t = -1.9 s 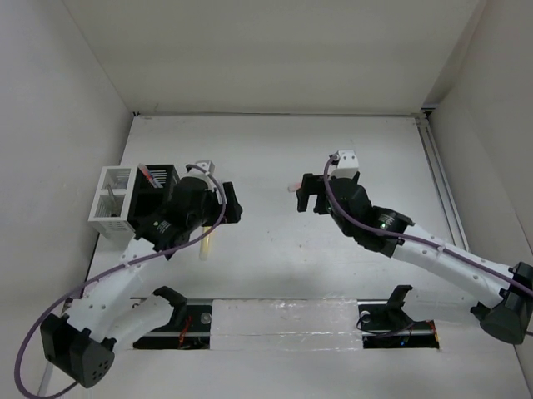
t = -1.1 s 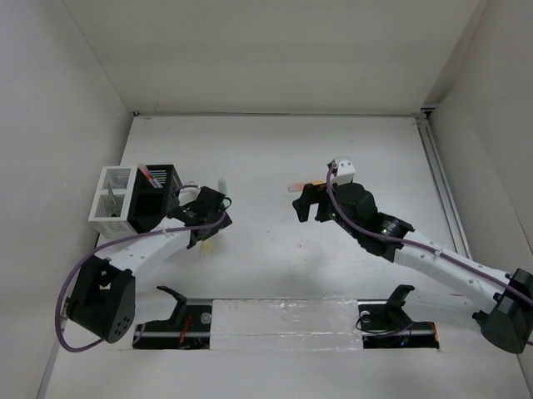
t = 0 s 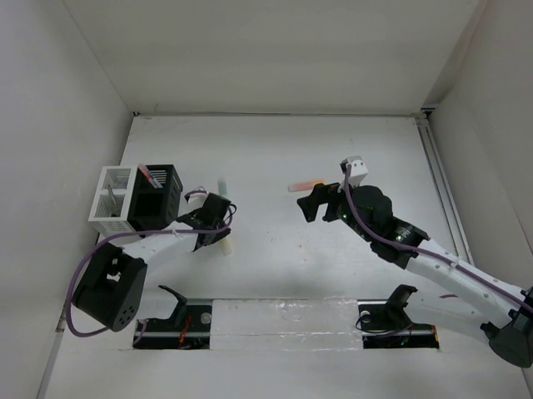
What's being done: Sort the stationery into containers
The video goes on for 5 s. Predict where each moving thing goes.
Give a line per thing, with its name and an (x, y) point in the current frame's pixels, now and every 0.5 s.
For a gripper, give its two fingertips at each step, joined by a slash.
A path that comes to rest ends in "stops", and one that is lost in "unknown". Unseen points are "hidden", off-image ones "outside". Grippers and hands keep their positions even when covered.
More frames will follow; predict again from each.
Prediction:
yellow highlighter: (223, 239) (221, 217) hidden hidden hidden hidden hidden hidden hidden hidden hidden
robot's left gripper: (218, 234)/(223, 231) (216, 212)/(221, 209) (165, 174)/(171, 169) (113, 175)/(118, 169) (124, 189)/(129, 183) (130, 190)/(135, 185) (134, 195)/(138, 191) (127, 205)/(147, 185) (132, 191)/(159, 168) (207, 167)/(237, 155) (213, 196)/(239, 184)
robot's right gripper: (299, 199)/(325, 192) (300, 198)/(326, 191) (298, 196)/(323, 188) (292, 201)/(316, 192) (296, 200)/(319, 190) (297, 201)/(320, 190) (298, 200)/(321, 190) (299, 202)/(321, 191) (300, 204)/(321, 193) (311, 196)/(336, 191) (315, 193)/(341, 188)

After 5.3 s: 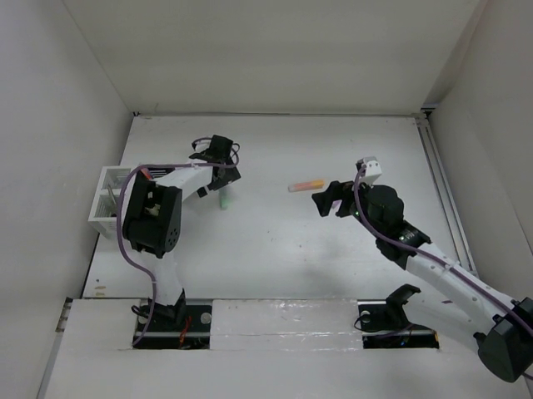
green highlighter: (223, 194) (222, 194) (227, 180) hidden hidden (132, 188) (134, 189) hidden hidden (146, 208) (146, 208)
robot's left gripper: (207, 192)/(231, 181) (218, 194)/(224, 192) (224, 178)/(229, 176) (132, 165)/(137, 160) (122, 191)/(126, 187) (132, 191)/(135, 188) (135, 193)/(139, 190) (133, 196)/(141, 188) (122, 183)/(146, 157) (259, 157)/(290, 161) (288, 149)/(309, 167)
robot's right gripper: (313, 194)/(338, 189) (313, 196)/(338, 191) (315, 195)/(340, 189) (316, 195)/(340, 189) (314, 196)/(339, 190) (315, 195)/(339, 189) (315, 196)/(339, 189) (315, 196)/(339, 189) (315, 196)/(339, 189) (349, 188)/(378, 191) (364, 186)/(393, 187)

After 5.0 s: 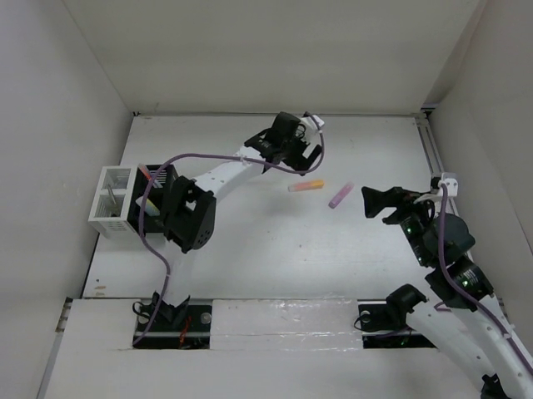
orange highlighter: (306, 185) (306, 185) (307, 185) (308, 185) hidden hidden hidden hidden (127, 187) (126, 187) (130, 188)
robot's left gripper: (288, 149)/(309, 167) (299, 173)/(314, 193) (307, 179)/(320, 199) (310, 185)/(312, 188) (290, 137)/(295, 139) (146, 126)/(152, 123) (138, 187)/(142, 183) (124, 187)/(128, 182) (128, 186)/(132, 182) (124, 188)/(128, 184) (129, 189)/(132, 185)
robot's right gripper: (364, 186)/(393, 187) (356, 191)/(384, 189) (354, 192)/(383, 188) (356, 192)/(384, 188) (355, 193)/(383, 189) (334, 193)/(362, 189) (328, 190)/(357, 184) (328, 192)/(355, 185) stops

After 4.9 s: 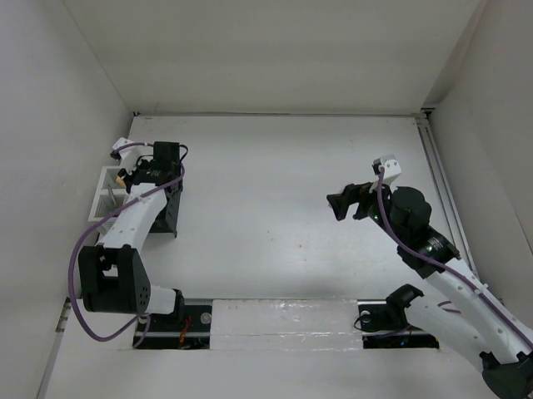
purple highlighter: (341, 195) (341, 195) (341, 195) (341, 195) (341, 195) (341, 195) (341, 195) (341, 195) (341, 193) (336, 189) (306, 169)
robot's left gripper: (129, 189)/(132, 185) (130, 189)/(135, 184) (130, 190)/(134, 185) (129, 191)/(136, 182) (110, 188)/(132, 159) (139, 176)/(167, 155) (167, 167)/(196, 155) (173, 163)/(202, 154) (172, 163)/(201, 154) (203, 166)/(232, 166) (237, 181)/(255, 185)
robot's right gripper: (328, 195)/(355, 186) (327, 196)/(354, 186) (327, 196)/(354, 186) (327, 196)/(354, 186) (328, 194)/(356, 186) (340, 182)/(370, 190) (343, 179)/(365, 188) (337, 187)/(356, 196) (342, 189)/(347, 191) (342, 191)/(348, 193) (315, 154)/(321, 155)

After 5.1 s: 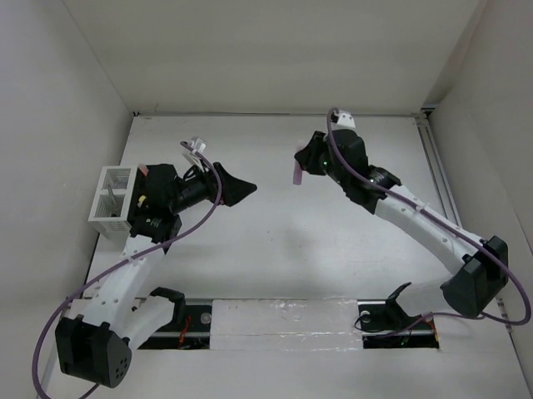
purple highlighter: (299, 164) (269, 175) (259, 183) (251, 186) (246, 188) (235, 182) (187, 161) hidden hidden hidden hidden
robot's left gripper: (239, 180)/(256, 185) (231, 169)/(249, 177) (238, 168)/(253, 176) (236, 167)/(251, 174) (238, 168)/(246, 171) (242, 168)/(244, 169) (166, 153)/(169, 151) (125, 172)/(128, 169) (131, 167)/(134, 164) (136, 167)/(139, 165) (135, 170)/(138, 167)
robot's right gripper: (299, 154)/(305, 155) (270, 167)/(275, 165) (256, 178)/(261, 174) (241, 189)/(246, 184) (241, 184)/(246, 179) (237, 185)/(247, 177) (255, 199)/(278, 179) (271, 208)/(295, 189) (284, 206)/(306, 187) stops

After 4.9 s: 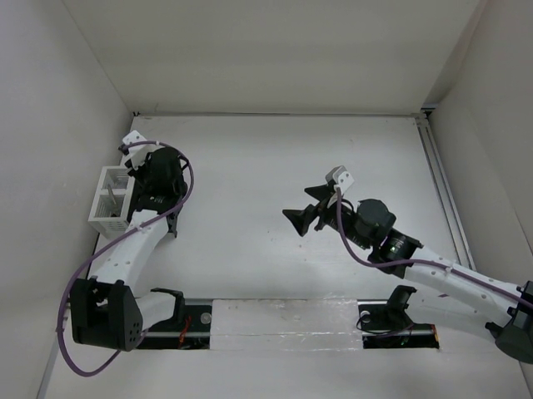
robot's left gripper: (135, 170)/(138, 167) (136, 173)/(139, 171) (138, 179)/(141, 177) (131, 187)/(150, 172) (113, 184)/(141, 158) (119, 188)/(149, 164) (126, 211)/(156, 195) (124, 221)/(152, 205) (101, 244)/(119, 220) (98, 248)/(114, 224) (97, 250)/(111, 224)
robot's right gripper: (283, 210)/(304, 189) (284, 211)/(305, 190) (285, 211)/(306, 190) (286, 211)/(307, 191) (284, 211)/(306, 191) (289, 201)/(316, 186) (371, 182)/(404, 177) (394, 199)/(426, 196) (395, 200)/(428, 197) (403, 203)/(435, 201) (404, 206)/(436, 205)

